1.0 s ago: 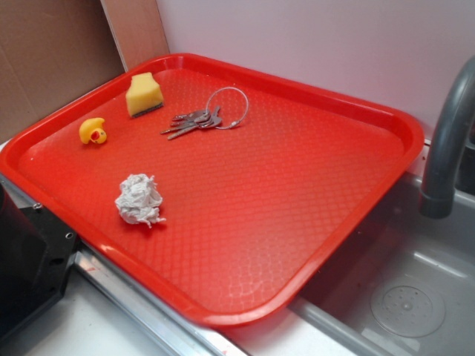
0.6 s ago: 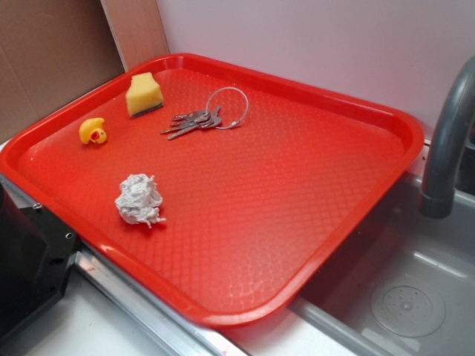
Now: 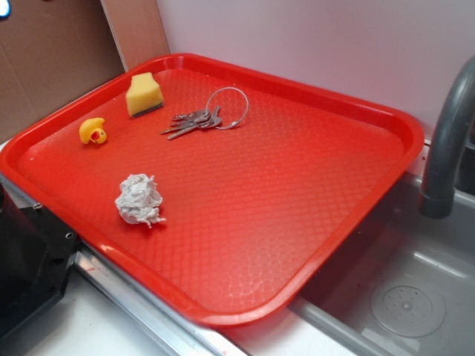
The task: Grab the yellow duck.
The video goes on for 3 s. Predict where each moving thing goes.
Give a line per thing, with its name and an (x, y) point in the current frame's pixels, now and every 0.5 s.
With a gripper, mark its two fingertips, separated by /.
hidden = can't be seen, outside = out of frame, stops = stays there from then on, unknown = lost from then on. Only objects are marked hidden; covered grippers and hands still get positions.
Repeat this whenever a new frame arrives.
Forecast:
yellow rubber duck: (93, 131) (93, 131) (97, 130) (100, 129) (102, 127) (115, 97) (142, 54)
robot's right gripper: (10, 13)/outside (37, 58)/(91, 32) (58, 94)/(109, 77) (79, 133)/(128, 121) (96, 132)/(131, 124) (107, 111)/(140, 107) (142, 68)/(178, 65)

